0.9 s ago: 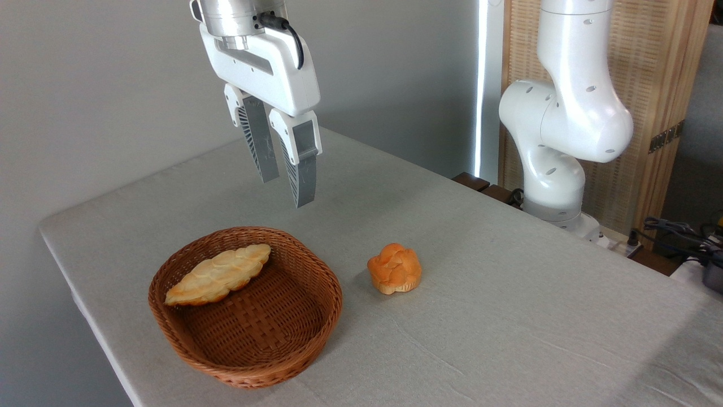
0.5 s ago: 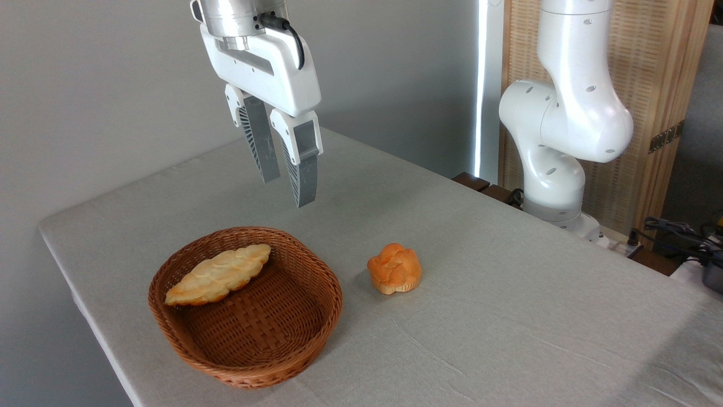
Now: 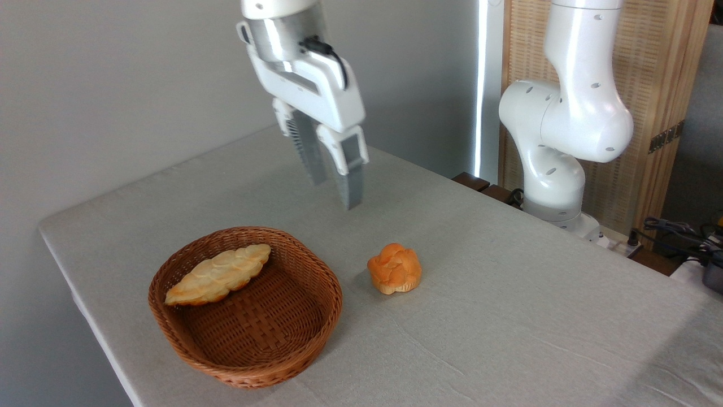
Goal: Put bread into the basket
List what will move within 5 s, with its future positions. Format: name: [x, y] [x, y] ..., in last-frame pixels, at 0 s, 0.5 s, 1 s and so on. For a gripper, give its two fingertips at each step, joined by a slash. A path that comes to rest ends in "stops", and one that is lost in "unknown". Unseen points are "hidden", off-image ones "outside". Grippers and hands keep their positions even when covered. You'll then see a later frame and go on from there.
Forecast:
round orange bread roll: [394, 268] [394, 268] [394, 268] [376, 260] [332, 237] [289, 245] [247, 297] stops
white gripper with gray fingers: [320, 183]/[355, 207] [359, 222]/[391, 248] [384, 249]/[414, 275] [370, 246]/[396, 268] [329, 223]/[350, 239] [286, 218]/[304, 235] [243, 240]/[259, 268] [248, 230]/[268, 261] [265, 195]/[295, 222] [272, 178]/[309, 206] [276, 181]/[311, 207]

